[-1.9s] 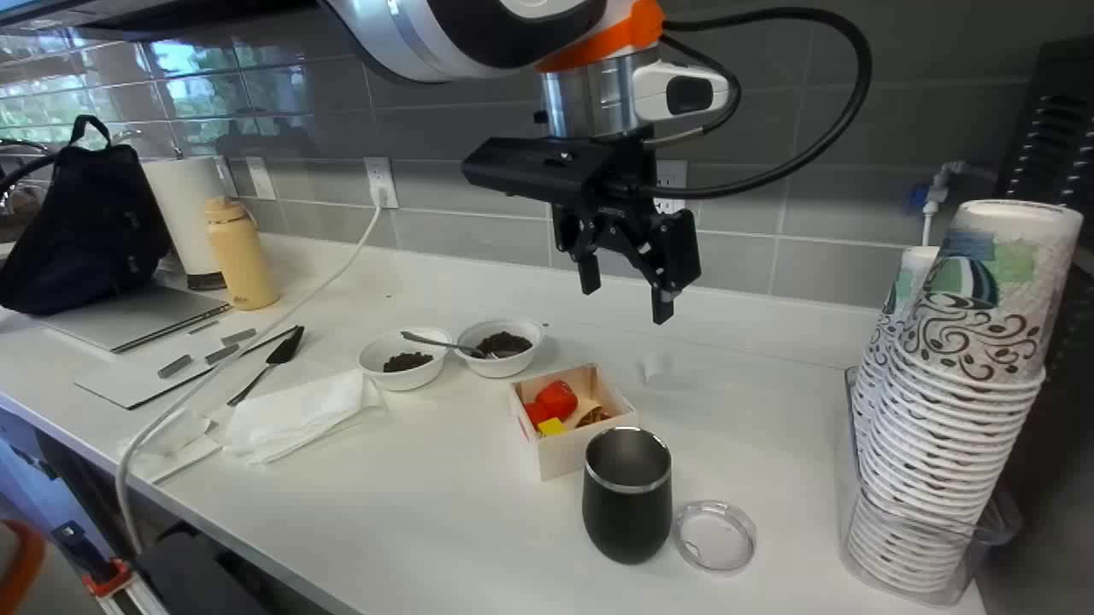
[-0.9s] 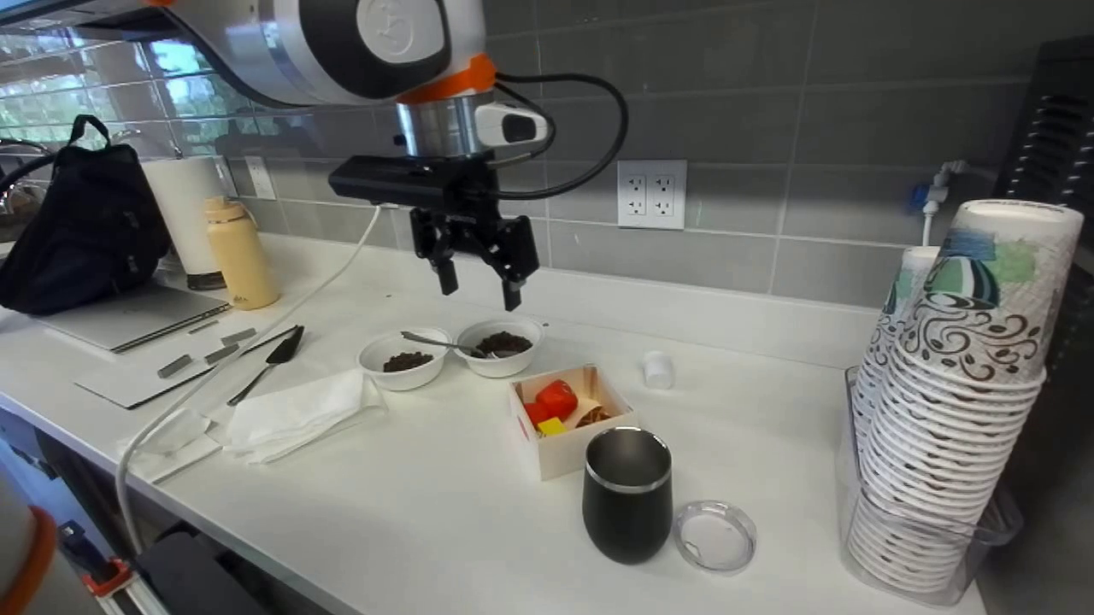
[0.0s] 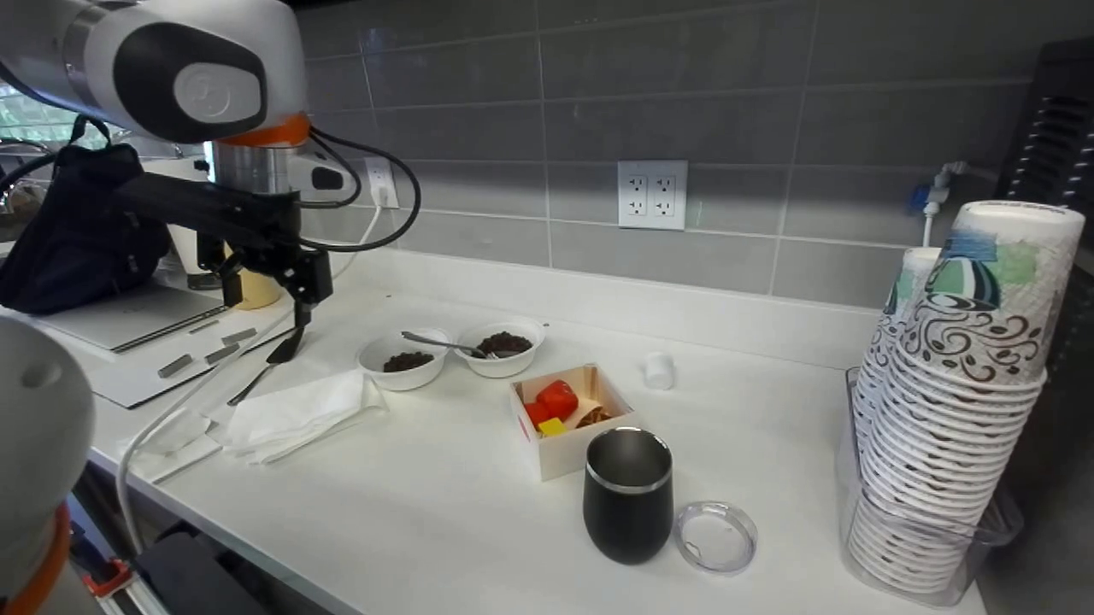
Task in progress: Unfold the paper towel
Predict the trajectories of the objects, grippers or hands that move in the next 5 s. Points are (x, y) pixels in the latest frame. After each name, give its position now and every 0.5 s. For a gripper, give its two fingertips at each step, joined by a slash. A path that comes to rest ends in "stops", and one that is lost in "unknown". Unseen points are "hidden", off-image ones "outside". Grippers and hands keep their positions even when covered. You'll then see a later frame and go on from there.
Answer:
gripper: (305, 324)/(240, 306) (341, 350)/(286, 333) (346, 407)/(298, 386) (323, 432)/(280, 405) (315, 446)/(295, 432) (309, 434)/(305, 431) (319, 440)/(295, 426) (334, 438)/(288, 416) (330, 433)/(282, 414) (320, 415)/(269, 397) (311, 417)/(263, 401)

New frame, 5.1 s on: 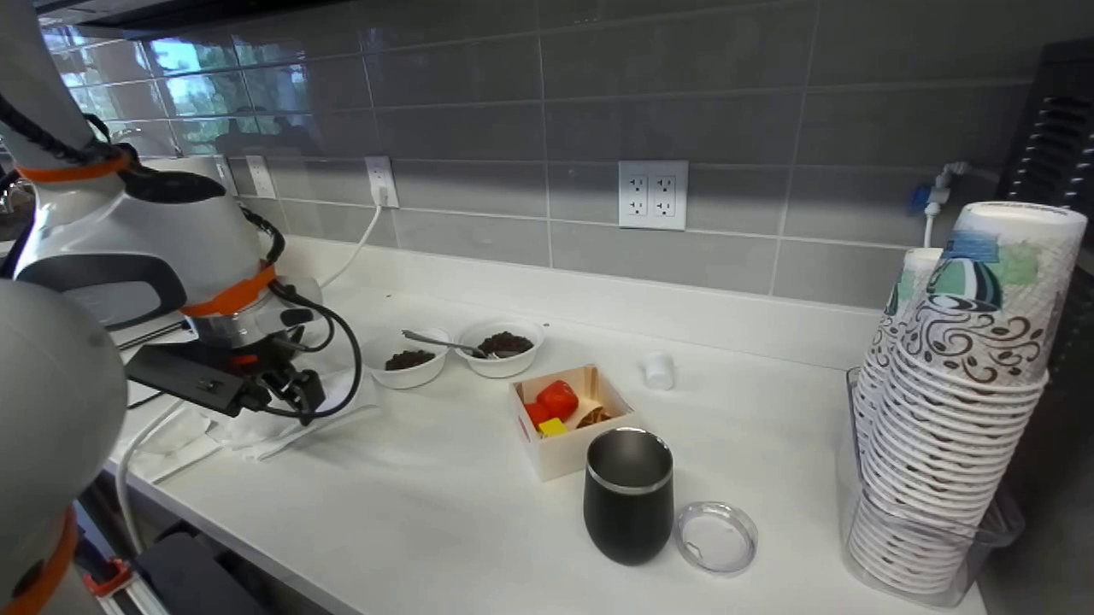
gripper: (309, 418)/(266, 404) (296, 425)/(274, 417) (298, 436)/(273, 427) (292, 434)/(287, 433) (298, 430)/(298, 429) (308, 413)/(307, 413) (310, 382)/(310, 382) (307, 340)/(307, 340) (303, 333)/(294, 331) (318, 359)/(278, 350) (314, 382)/(263, 363)

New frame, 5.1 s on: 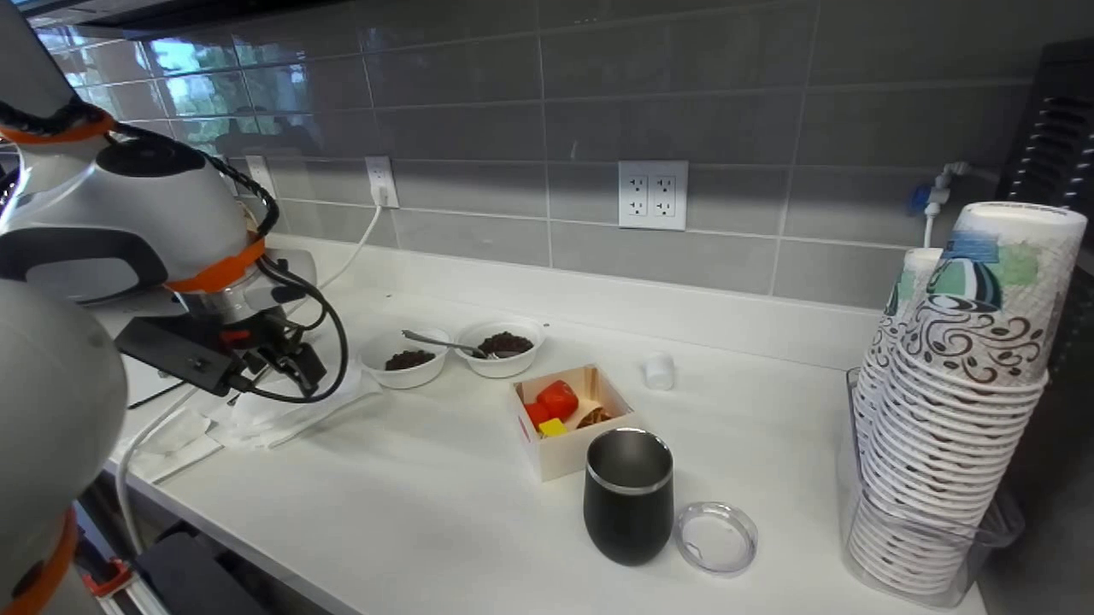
gripper: (311, 389)/(261, 369) (310, 404)/(264, 377) (316, 410)/(274, 381) (318, 413)/(289, 391) (309, 404)/(302, 399) (314, 399)/(314, 399) (318, 385)/(318, 384) (317, 385)/(317, 385) (338, 384)/(338, 383) (335, 381)/(334, 381) (307, 379)/(307, 379)

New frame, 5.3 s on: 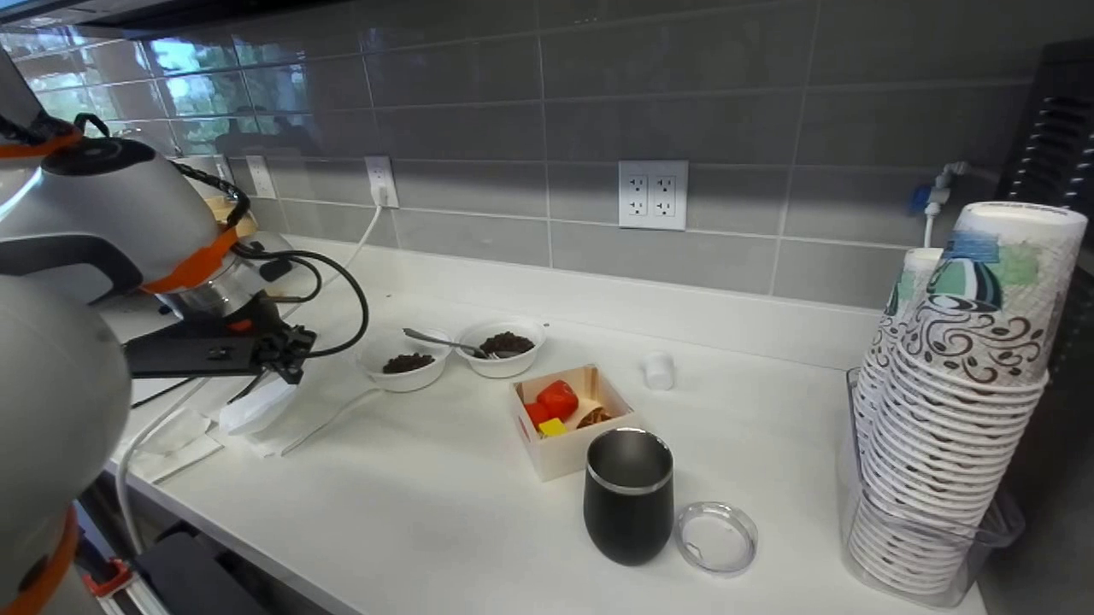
white paper towel: (299, 400) (300, 386) (306, 355) (315, 311) (323, 287) (332, 288) (336, 322) (298, 355) (253, 387) (248, 408) (264, 428)
gripper: (297, 377)/(296, 377) (291, 358)/(291, 358) (289, 316)/(288, 316) (294, 265)/(294, 265) (282, 231)/(282, 231) (290, 250)/(290, 250) (312, 294)/(311, 294) (296, 332)/(296, 332) (234, 359)/(233, 359) (233, 392)/(232, 392) (273, 415)/(273, 415)

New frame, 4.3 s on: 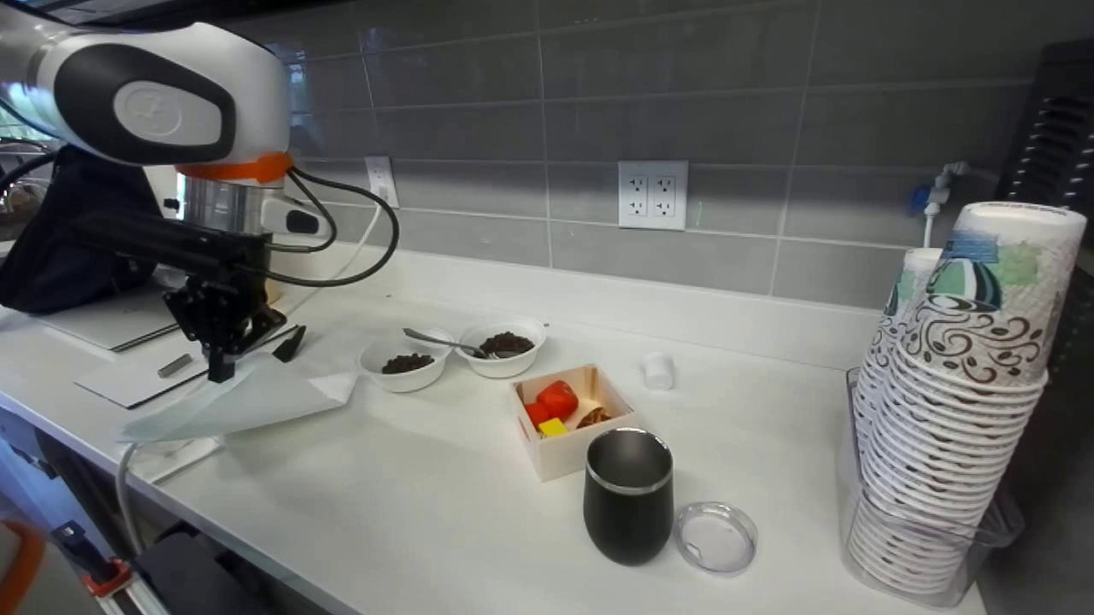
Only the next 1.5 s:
white paper towel: (243, 401) (259, 421) (277, 438) (302, 449)
gripper: (226, 381)/(225, 380) (258, 411)/(257, 411) (307, 421)/(307, 420) (348, 434)/(347, 434)

